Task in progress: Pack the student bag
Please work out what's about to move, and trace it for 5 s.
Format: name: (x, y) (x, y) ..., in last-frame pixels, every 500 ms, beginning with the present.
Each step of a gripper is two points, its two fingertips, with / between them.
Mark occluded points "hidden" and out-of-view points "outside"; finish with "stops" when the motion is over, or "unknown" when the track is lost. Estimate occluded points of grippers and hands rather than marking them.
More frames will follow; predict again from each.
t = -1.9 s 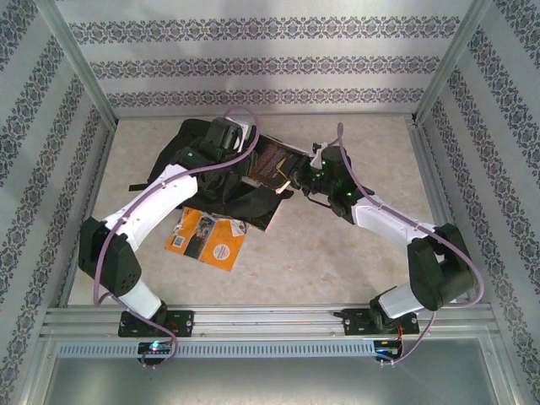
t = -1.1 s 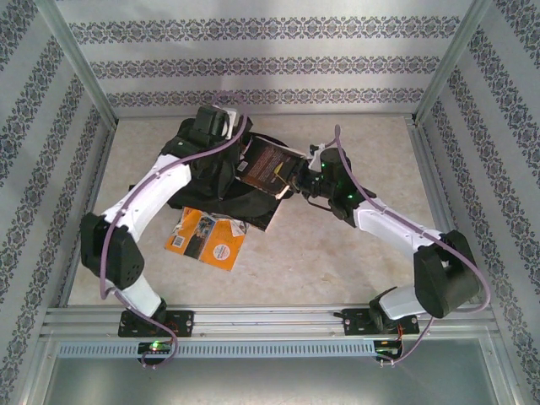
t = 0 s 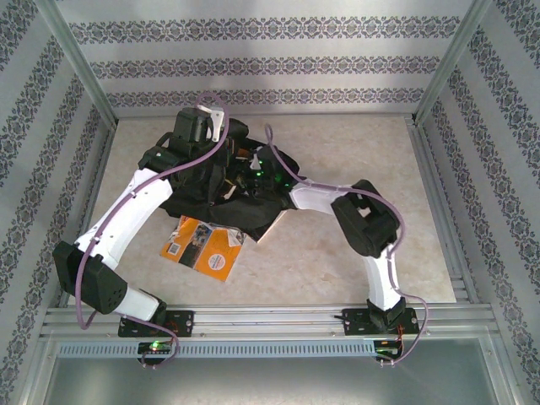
black backpack: (222, 175) (216, 170) (213, 172) (212, 174) (211, 173) (211, 171) stops
robot's left gripper: (228, 144)/(230, 144) (225, 139)/(226, 139) (221, 137)/(222, 137) (205, 167)/(230, 164) (176, 224)/(200, 207) (167, 267)/(185, 244) (174, 270)/(189, 248) (174, 271)/(189, 250) (174, 272)/(189, 253) (174, 271)/(190, 251) (177, 233)/(196, 216)
robot's right gripper: (222, 176)/(223, 178) (208, 168)/(219, 179) (233, 162)/(246, 172) (271, 195)/(287, 196) (247, 225)/(261, 216) (218, 239)/(229, 229) (220, 233)/(232, 223) (221, 248)/(231, 239) (219, 251)/(227, 246) (217, 251)/(219, 251) (220, 238)/(221, 237)

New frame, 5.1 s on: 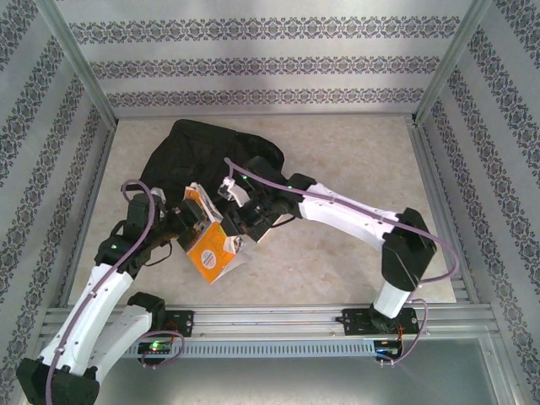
orange book: (208, 234) (224, 199) (237, 179) (239, 170) (241, 168) (232, 150) (225, 138) (220, 138) (219, 140) (253, 154) (322, 179)
robot's left gripper: (177, 224)/(197, 209) (199, 197)/(218, 191) (212, 188)/(229, 182) (229, 163)/(233, 160) (236, 162)/(236, 161) (226, 146)/(226, 145) (219, 137)/(219, 136) (214, 136)/(214, 135) (213, 141)/(213, 139) (225, 143)/(236, 136) (251, 161)/(270, 166)
robot's right gripper: (222, 233)/(223, 232) (251, 202)/(252, 202) (259, 189)/(260, 189) (265, 182)/(265, 182) (266, 180)/(267, 181) (263, 177)/(273, 189) (251, 156)/(253, 168) (243, 149)/(241, 160) (240, 147)/(240, 150) (284, 147)/(284, 148) (345, 185)/(346, 186)

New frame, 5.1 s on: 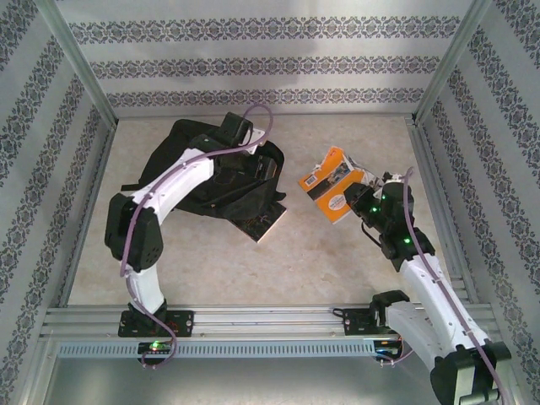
black backpack: (212, 170) (212, 170) (212, 170) (212, 170) (214, 172) (216, 174) (217, 174) (217, 175) (213, 181) stops
orange book: (336, 184) (332, 189) (328, 193) (321, 189) (288, 173) (272, 171) (269, 171) (267, 174) (262, 184) (241, 182) (224, 178)
robot's left gripper: (252, 165)/(271, 171) (257, 177)/(269, 182) (261, 177)/(261, 177) (251, 167)/(251, 167) (237, 154)/(237, 154) (223, 159)/(239, 158) (232, 142)/(250, 144) (233, 147)/(234, 148) (220, 141)/(222, 141) stops
robot's right gripper: (347, 187)/(348, 189) (347, 194)/(348, 196) (343, 194)/(344, 196) (333, 192)/(334, 193) (306, 173)/(307, 175) (281, 171)/(282, 173) (277, 167)/(278, 169) (279, 172)/(280, 174) (281, 183)/(282, 185) (257, 180)/(258, 182) (234, 174)/(235, 175)

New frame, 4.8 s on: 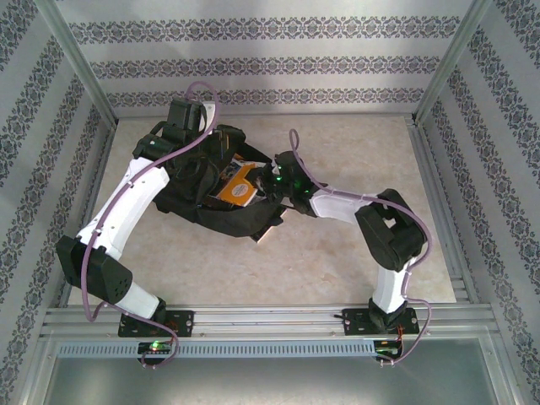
black backpack: (213, 181) (213, 177) (212, 174) (209, 171) (207, 161) stops
orange book: (229, 179) (216, 177) (208, 175) (213, 173) (213, 158) (214, 160) hidden hidden hidden hidden hidden
black book: (248, 212) (248, 212) (248, 212) (248, 212) (248, 212) (247, 212) (240, 214) (233, 216) stops
robot's left gripper: (223, 141)/(224, 141) (228, 137)/(229, 137) (220, 130)/(222, 130) (206, 125)/(207, 124) (209, 117)/(211, 117) (201, 161)/(217, 153) (193, 235)/(207, 225) (202, 235)/(214, 226) stops
robot's right gripper: (244, 178)/(245, 180) (213, 160)/(216, 165) (213, 167)/(227, 179) (258, 160)/(274, 169) (274, 187)/(289, 195) (267, 198)/(278, 202) (254, 232)/(261, 233) (247, 217)/(254, 218) (247, 217)/(252, 217) (247, 216)/(254, 216) (253, 208)/(261, 209)

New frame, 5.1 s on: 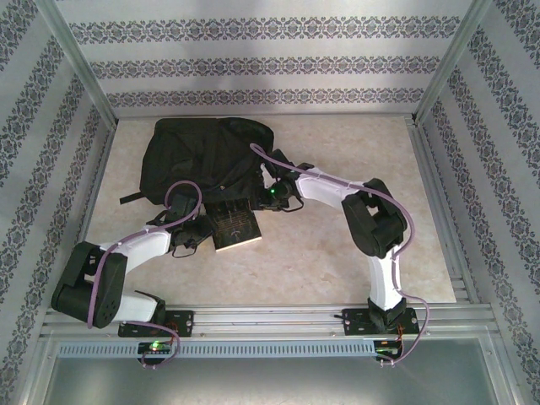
black book: (231, 218) (232, 217) (233, 219) (241, 226) (259, 218) (257, 204) (253, 190) (244, 179) (236, 168) (229, 159) (229, 160)
robot's left gripper: (205, 236)/(215, 229) (210, 232)/(218, 227) (212, 231)/(219, 226) (210, 230)/(225, 220) (218, 230)/(233, 220) (240, 206)/(249, 197) (247, 194)/(249, 190) (239, 181)/(240, 179) (234, 166)/(234, 164) (225, 161)/(225, 158) (223, 163)/(224, 161)
robot's right gripper: (253, 208)/(262, 209) (246, 214)/(254, 215) (246, 211)/(249, 211) (260, 225)/(260, 225) (274, 208)/(274, 208) (272, 197)/(272, 197) (274, 192)/(274, 192) (275, 191)/(289, 203) (247, 182)/(254, 200) (238, 178)/(241, 196) (242, 172)/(243, 183)

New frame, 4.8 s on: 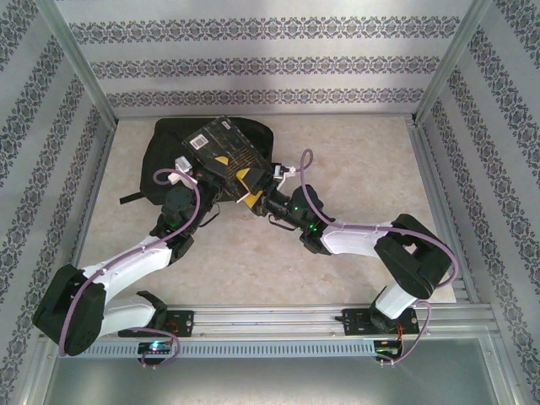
black backpack: (205, 160) (205, 160) (205, 160) (206, 160) (207, 160) (207, 160) (207, 160) (206, 162) (205, 168) (205, 177) (207, 182)
orange book: hidden hidden hidden hidden hidden hidden hidden hidden (209, 179) (210, 187) (212, 192)
black book: (229, 159) (229, 161) (262, 158) (288, 174) (314, 189) (317, 193) (313, 193) (313, 187) (303, 178) (281, 175) (267, 171)
robot's left gripper: (225, 161)/(225, 159) (223, 166)/(224, 163) (239, 164)/(246, 158) (260, 141)/(280, 144) (255, 147)/(272, 151) (247, 144)/(265, 147) (248, 149)/(265, 152) (256, 153)/(257, 153) (233, 148)/(233, 148) (225, 171)/(231, 169) (215, 163)/(239, 162)
robot's right gripper: (239, 174)/(240, 189) (246, 172)/(247, 178) (278, 170)/(279, 172) (333, 192)/(335, 194) (328, 198)/(330, 200) (323, 198)/(325, 200) (321, 198)/(323, 200) (321, 197)/(323, 200) (318, 182)/(320, 184) (287, 182)/(289, 184) (274, 173)/(275, 176)

